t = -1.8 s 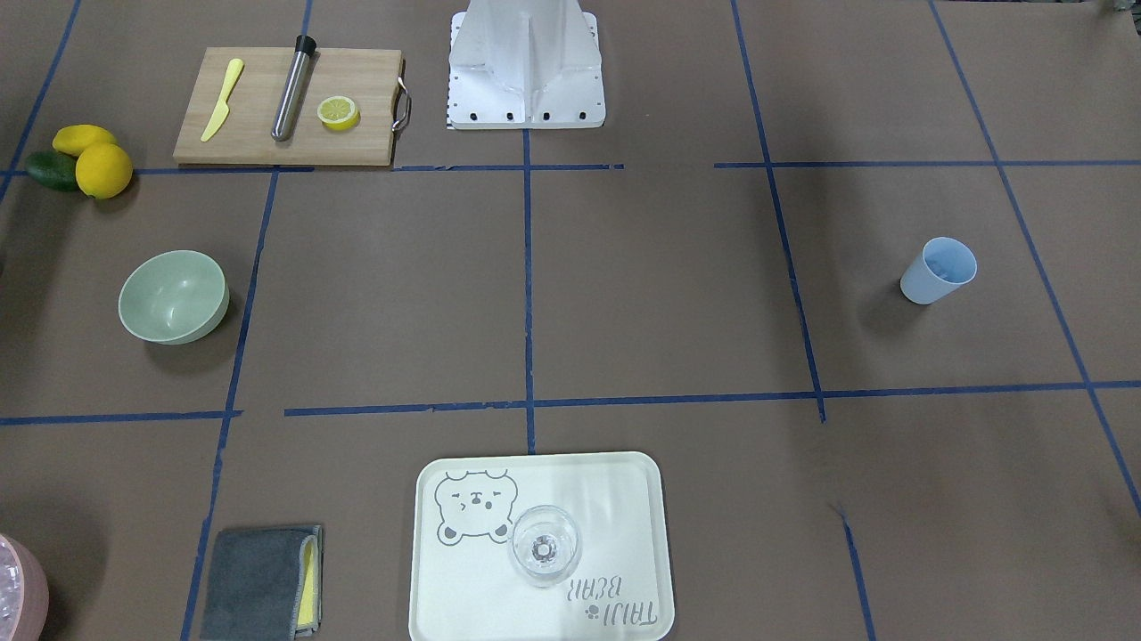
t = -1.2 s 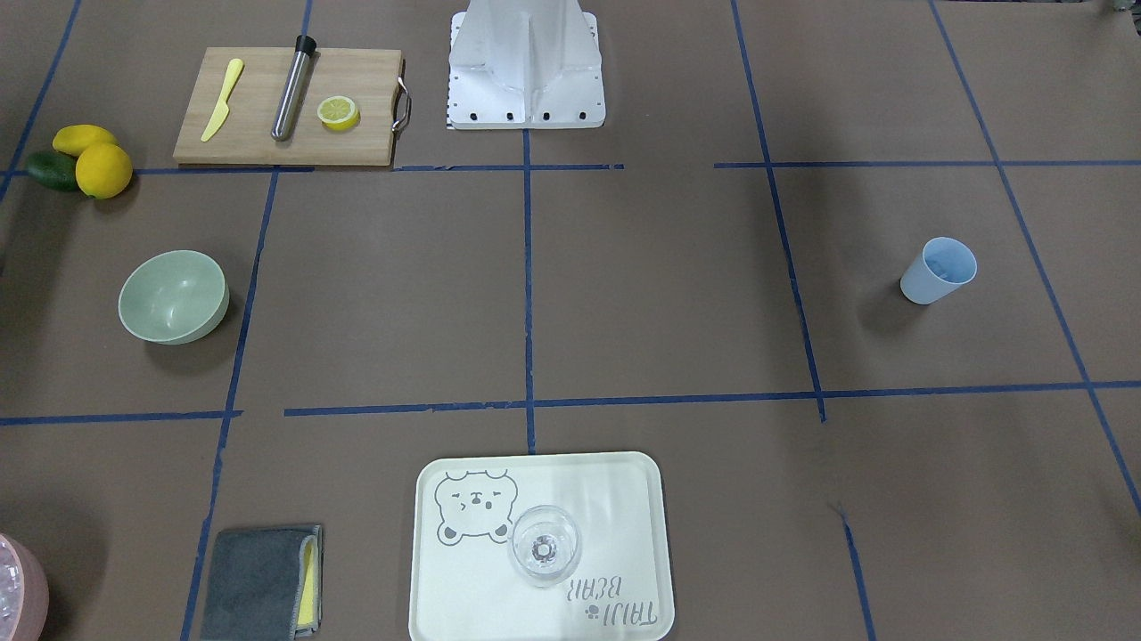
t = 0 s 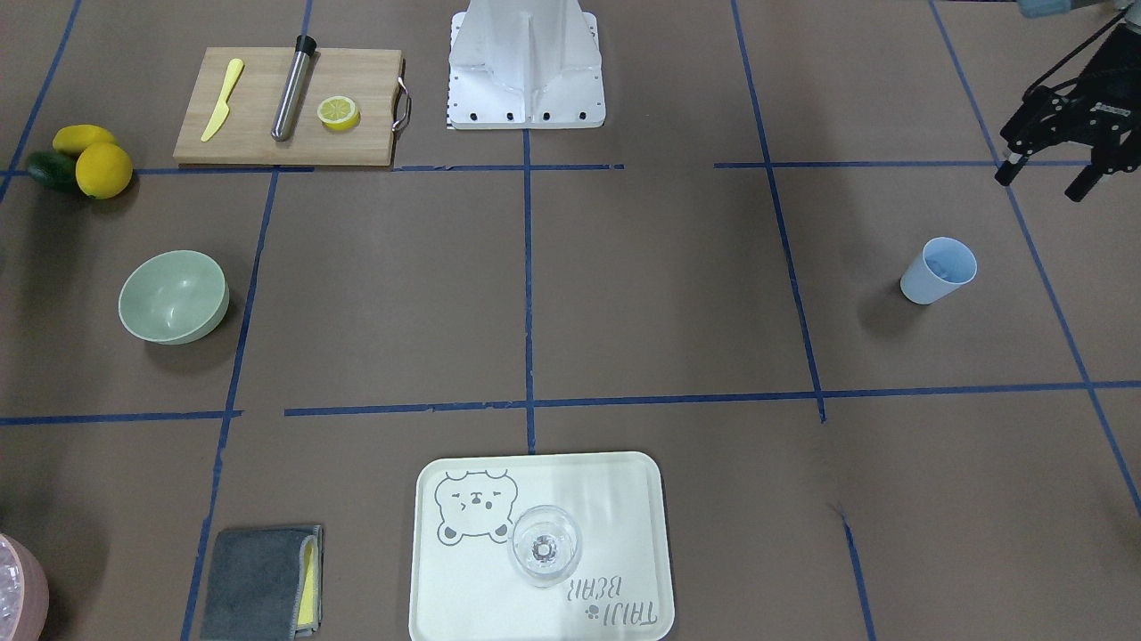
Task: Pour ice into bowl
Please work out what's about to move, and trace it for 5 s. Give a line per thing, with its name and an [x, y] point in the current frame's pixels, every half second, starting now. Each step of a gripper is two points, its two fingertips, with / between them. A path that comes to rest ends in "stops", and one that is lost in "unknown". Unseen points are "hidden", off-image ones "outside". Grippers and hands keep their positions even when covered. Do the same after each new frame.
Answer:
pale green bowl: [173, 297] [173, 297] [178, 293] [191, 281] [205, 270] [265, 259] [419, 251] [557, 246] [592, 259] [626, 273] [647, 281]
robot's left gripper: [1068, 196]/[1001, 181] [1076, 171]/[1006, 166] [1091, 165]/[1019, 163] [1086, 168]/[1015, 166] [1059, 179]/[992, 178] [981, 187]/[922, 187] [971, 190]/[912, 191] [982, 206]/[923, 211] [989, 218]/[929, 225] [978, 233]/[919, 240] [960, 247]/[903, 254]
robot's right gripper: outside [61, 296]/[2, 297] [147, 290]/[89, 293] [156, 290]/[115, 292] [148, 286]/[145, 286] [221, 274]/[218, 274] [417, 254]/[414, 254] [534, 249]/[531, 249] [595, 271]/[592, 271] [606, 280]/[602, 280] [646, 272]/[591, 270]

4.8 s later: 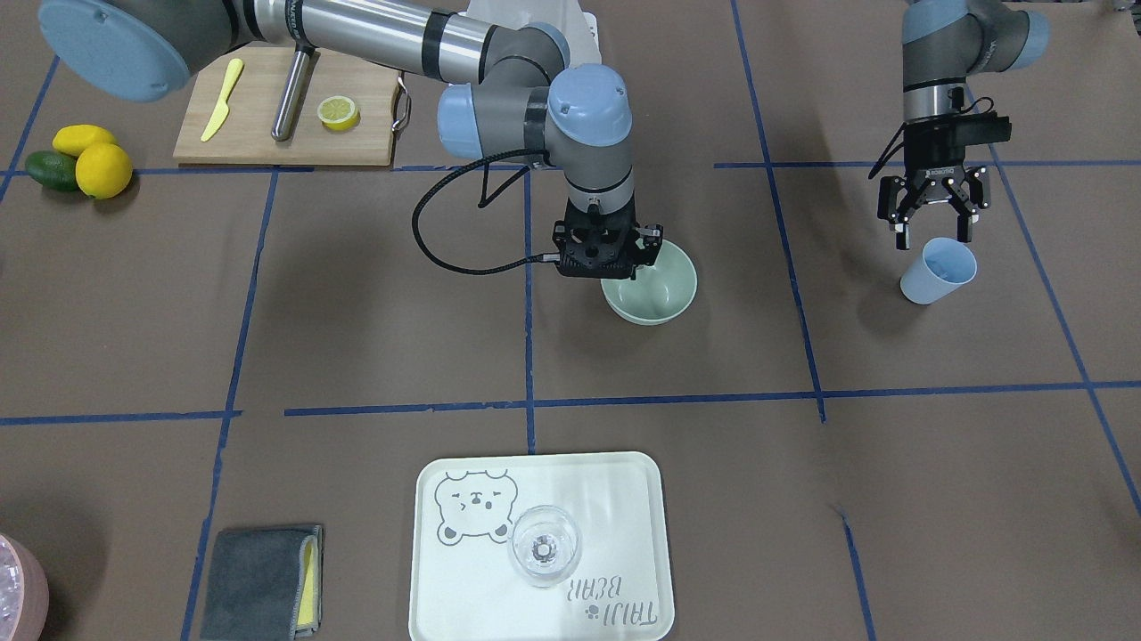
light blue cup: [938, 271] [938, 271] [938, 271] [939, 271] [939, 271] [943, 275] [948, 283] [916, 291] [862, 294] [823, 289] [800, 275]
clear ice cubes: hidden hidden hidden hidden hidden hidden [949, 288] [916, 295] [862, 299] [834, 301] hidden
robot's left gripper: [963, 242]/[905, 249] [963, 252]/[907, 260] [951, 266]/[895, 274] [951, 269]/[896, 278] [961, 272]/[905, 281] [962, 276]/[909, 286] [962, 294]/[920, 303] [964, 307]/[913, 313] [890, 311]/[839, 309] [840, 320]/[788, 315] [823, 303]/[769, 305]
robot's right gripper: [630, 275]/[593, 274] [654, 275]/[591, 273] [646, 268]/[579, 266] [620, 259]/[551, 257] [583, 258]/[515, 256] [550, 259]/[482, 258] [535, 259]/[468, 258] [514, 251]/[446, 251] [473, 241]/[407, 241] [454, 238]/[388, 238] [452, 236]/[386, 236]

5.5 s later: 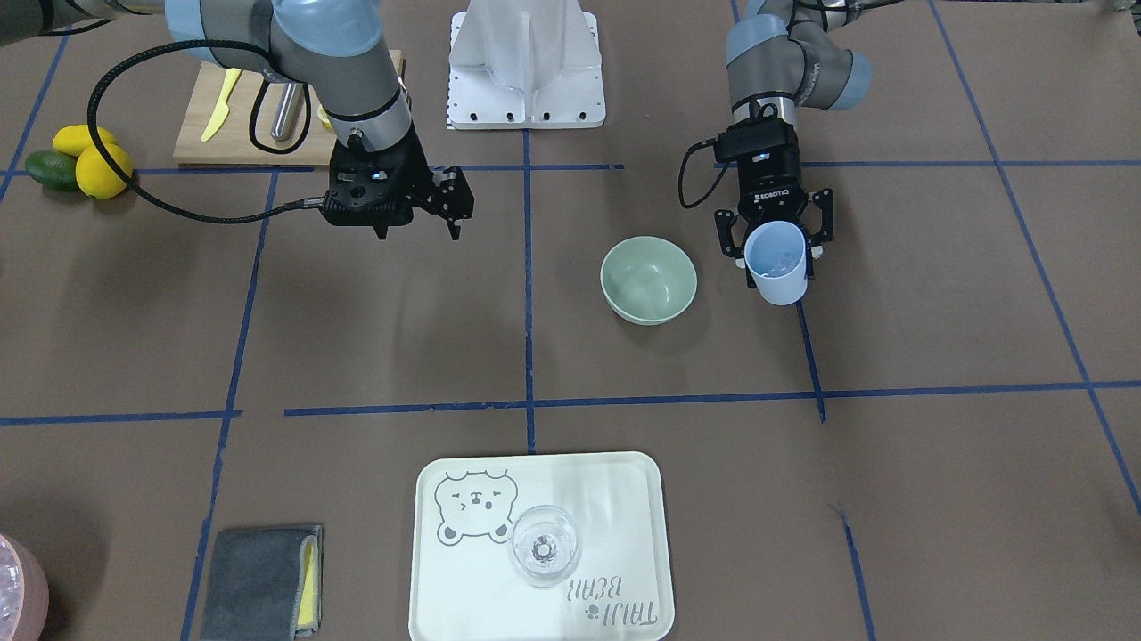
light blue cup: [777, 262] [749, 259] [722, 256] [728, 257] [734, 258] [736, 257] [738, 256] [738, 256] [740, 246] [755, 233] [809, 230]
robot's left gripper: [791, 271]/[741, 279] [746, 267]/[704, 279] [745, 264]/[716, 281] [742, 263]/[728, 280] [741, 262]/[740, 280] [742, 261]/[747, 279] [741, 259]/[752, 276] [741, 258]/[753, 275] [741, 243]/[750, 262] [753, 236]/[754, 250] [797, 245]/[778, 252]

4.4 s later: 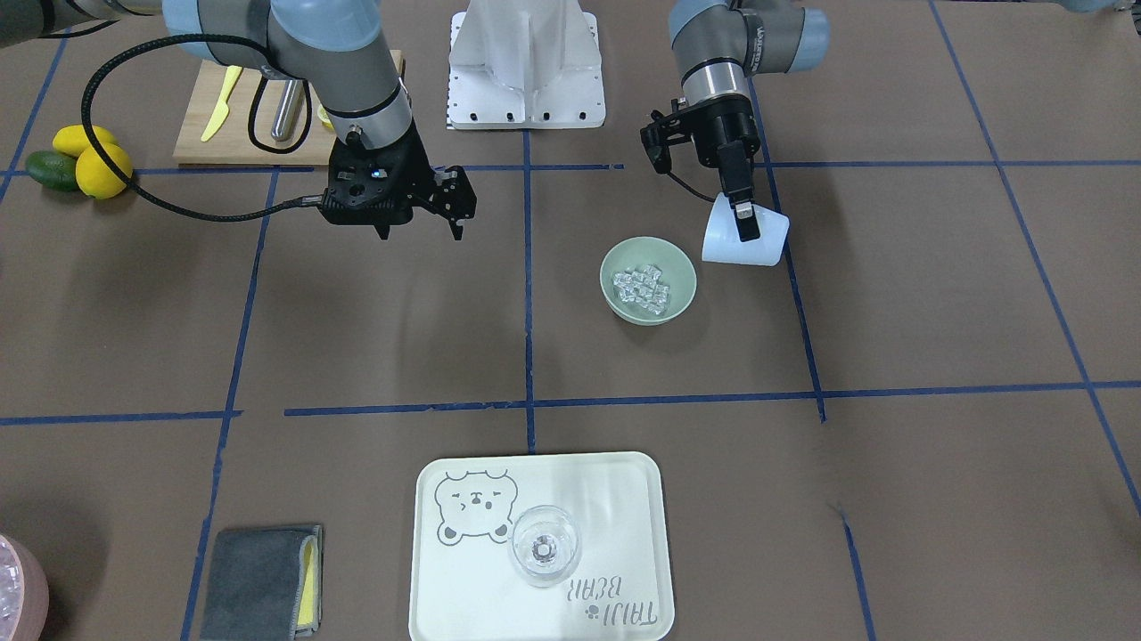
light blue cup: [743, 233] [797, 231] [851, 228] [899, 230] [927, 243] [956, 257] [962, 268] [948, 274] [937, 274] [929, 274] [928, 273]
robot's left gripper: [750, 237]/[754, 252] [782, 243]/[769, 251] [853, 246]/[812, 247] [933, 251]/[879, 249] [955, 258]/[903, 253] [981, 272]/[933, 269] [978, 291]/[931, 291] [963, 293]/[917, 293] [953, 291]/[908, 290] [955, 285]/[895, 282] [963, 262]/[902, 255]

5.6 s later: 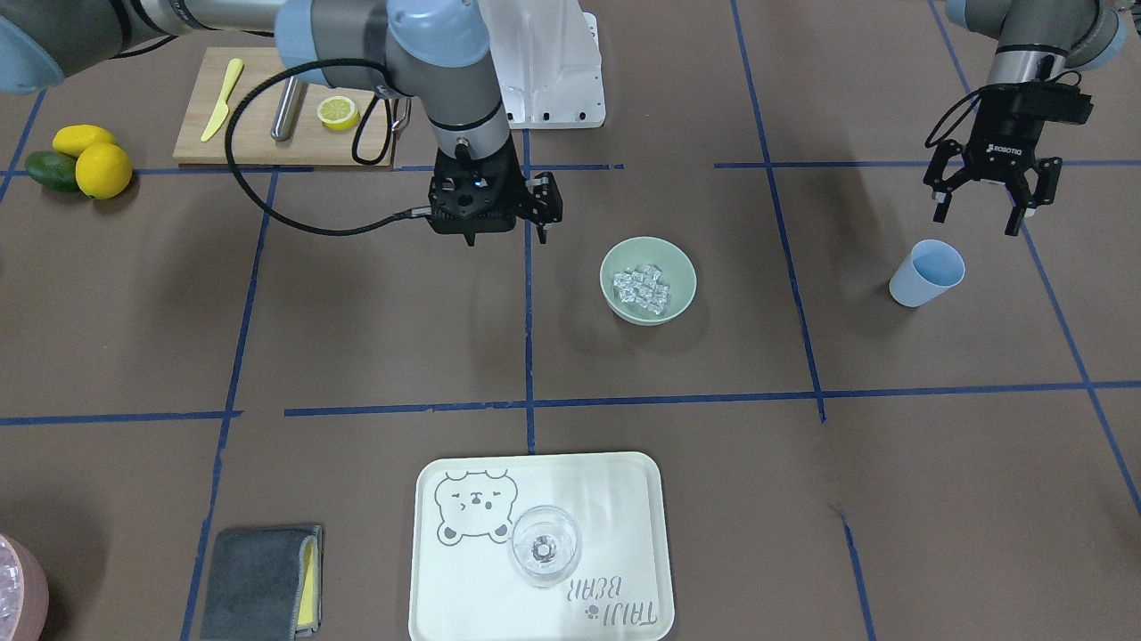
pale green bowl: [647, 281] [647, 281] [647, 281] [646, 277] [644, 262] [579, 248] [399, 247] [252, 275] [166, 293] [133, 301] [130, 302]
clear ice cubes: [642, 288] [642, 288] [642, 288] [641, 285] [638, 271] [578, 257] [410, 254] [270, 281] [189, 297] [156, 305] [153, 306]
robot's left gripper: [1004, 236]/[937, 224] [1033, 237]/[961, 223] [1066, 249]/[989, 234] [1077, 260]/[997, 246] outside/[1055, 275] outside/[1134, 262] outside stops
robot's right gripper: [540, 241]/[475, 243] [616, 271]/[553, 273] [629, 285]/[571, 286] [610, 286]/[588, 286] [609, 273]/[605, 273] [535, 252]/[532, 253] [350, 256]/[346, 257] [206, 282]/[202, 282] [111, 301]/[108, 300] [92, 304]/[87, 303] [55, 295]/outside

